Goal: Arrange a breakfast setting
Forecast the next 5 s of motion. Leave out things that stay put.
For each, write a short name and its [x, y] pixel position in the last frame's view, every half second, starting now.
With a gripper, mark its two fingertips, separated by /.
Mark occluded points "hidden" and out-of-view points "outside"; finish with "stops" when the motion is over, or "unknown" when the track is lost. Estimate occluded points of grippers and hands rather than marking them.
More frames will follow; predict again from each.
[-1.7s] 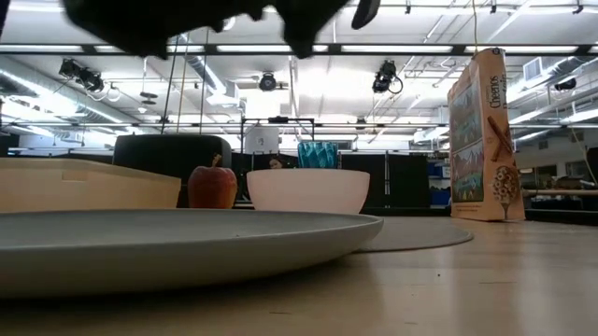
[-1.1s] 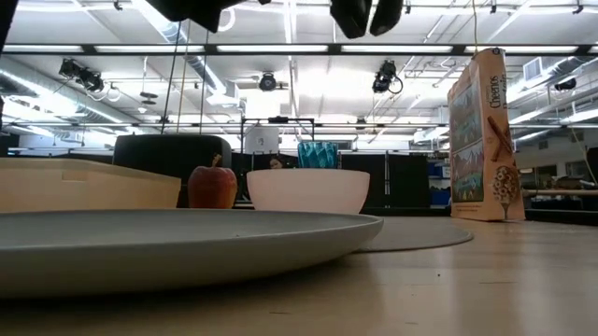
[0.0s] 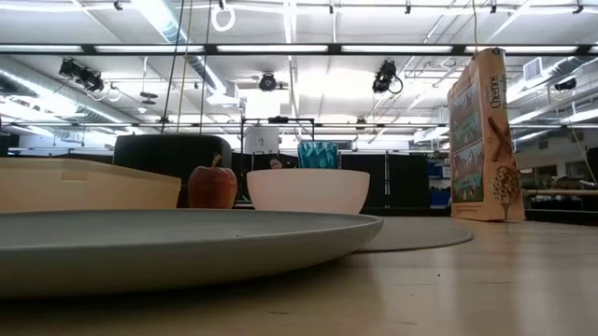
metal spoon: hidden hidden hidden hidden hidden hidden [434, 136] [429, 178] [416, 202] [411, 215] [413, 214]
robot's right gripper: outside outside outside outside outside [380, 21]/[380, 23] [437, 126]/[438, 127] [458, 188]/[460, 189] [437, 206]/[438, 207] [430, 230]/[437, 233] [434, 217]/[440, 221]

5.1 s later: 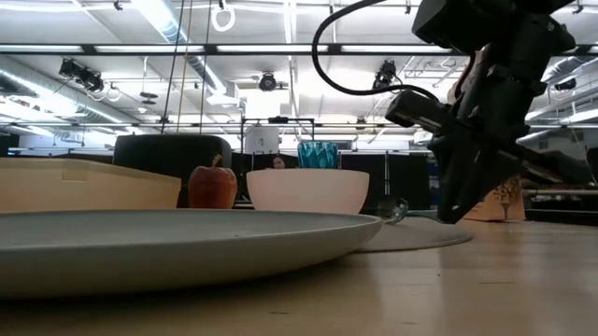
metal spoon: [414, 213] [420, 218] [427, 222] stops
robot's left gripper: outside outside outside outside outside [177, 2]/outside [185, 11]/outside [184, 11]/outside [184, 11]/outside [182, 16]/outside [175, 15]/outside
robot's right gripper: [443, 218]/[450, 221] [451, 220]/[467, 226] [450, 203]/[469, 211] [474, 44]/[483, 56] outside outside outside outside outside outside [519, 74]/[518, 74]

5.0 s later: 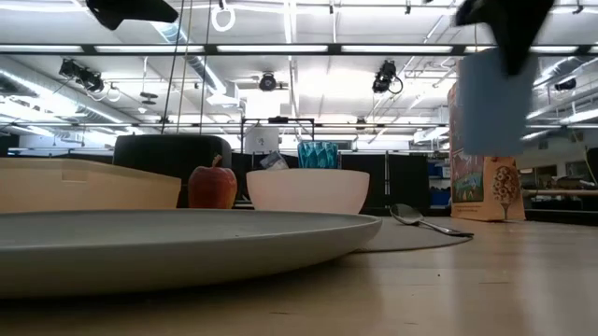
blue-grey cup: [495, 103] [383, 147] [377, 183] [370, 187] stops
robot's left gripper: [175, 15]/outside outside [169, 8]/outside [179, 16]/outside [179, 16]/outside [180, 16]/outside [180, 16]/outside [180, 15]/outside [180, 15]/outside [180, 14]/outside [223, 50]/[224, 38]
robot's right gripper: [519, 74]/[518, 74] [394, 130]/[394, 130] [388, 165]/[388, 166] [379, 173]/[379, 173] [377, 173]/[375, 173] [377, 173]/[374, 172] [375, 172]/[372, 171] [375, 171]/[373, 170] [374, 153]/[373, 153] [373, 85]/[371, 88] outside

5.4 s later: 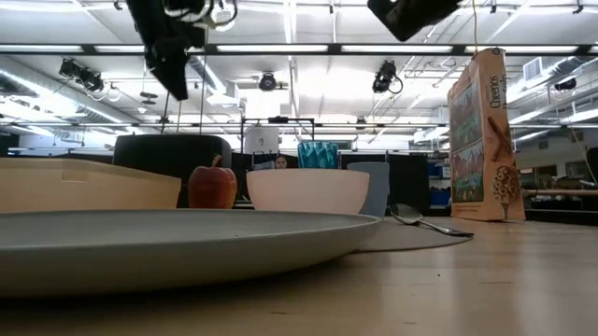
bagel half: hidden hidden hidden hidden hidden [181, 145] [182, 113] [194, 59] hidden hidden [123, 71]
robot's left gripper: [180, 99]/[186, 98] [174, 129]/[171, 127] [187, 131]/[181, 131] [188, 145]/[182, 144] [185, 145]/[184, 145] [183, 131]/[182, 131] [179, 95]/[179, 95] [189, 41]/[188, 41] outside outside [135, 10]/[131, 5]
robot's right gripper: [418, 21]/[404, 32] [381, 54]/[371, 60] [375, 60]/[366, 67] [374, 60]/[365, 67] [367, 66]/[359, 73] [367, 66]/[359, 73] [345, 76]/[340, 81] [326, 90]/[325, 93] [328, 85]/[328, 89] [364, 20]/[360, 30] outside

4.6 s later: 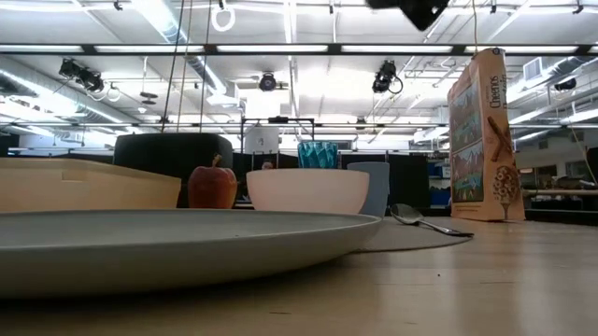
bagel half: hidden [123, 71] [136, 140] [142, 198] [132, 225] stops
robot's left gripper: outside [143, 38]/[139, 34] [175, 111]/[173, 107] [180, 171]/[178, 168] [189, 194]/[179, 185] [192, 102]/[184, 90] outside [192, 16]/outside [188, 19]/[170, 1] [189, 19]/[171, 1] [184, 11]/outside
robot's right gripper: outside/[373, 12] outside outside outside outside outside outside/[426, 29] outside [399, 40]/[419, 39] [440, 38]/[474, 37] [456, 68]/[493, 66]

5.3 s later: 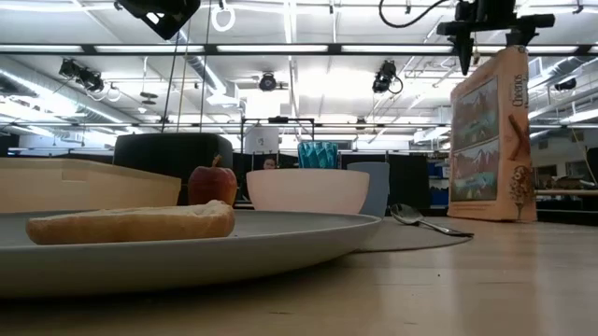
Cheerios cereal box: [491, 140] [491, 141] [491, 141] [490, 141] [487, 134] [487, 115] [479, 85] [439, 32] [412, 21] [405, 24] [409, 7]
robot's left gripper: [179, 7]/outside [193, 11]/outside outside outside outside outside [288, 14]/outside [304, 62]/[303, 39] [322, 48]/[326, 14] [317, 73]/[323, 52] [330, 49]/[337, 22]
robot's right gripper: [465, 75]/[503, 72] [465, 50]/[499, 52] [490, 63]/[523, 63] [490, 98]/[521, 97] [500, 96]/[503, 96] [507, 59]/[508, 60] [513, 28]/[512, 28] outside outside outside outside

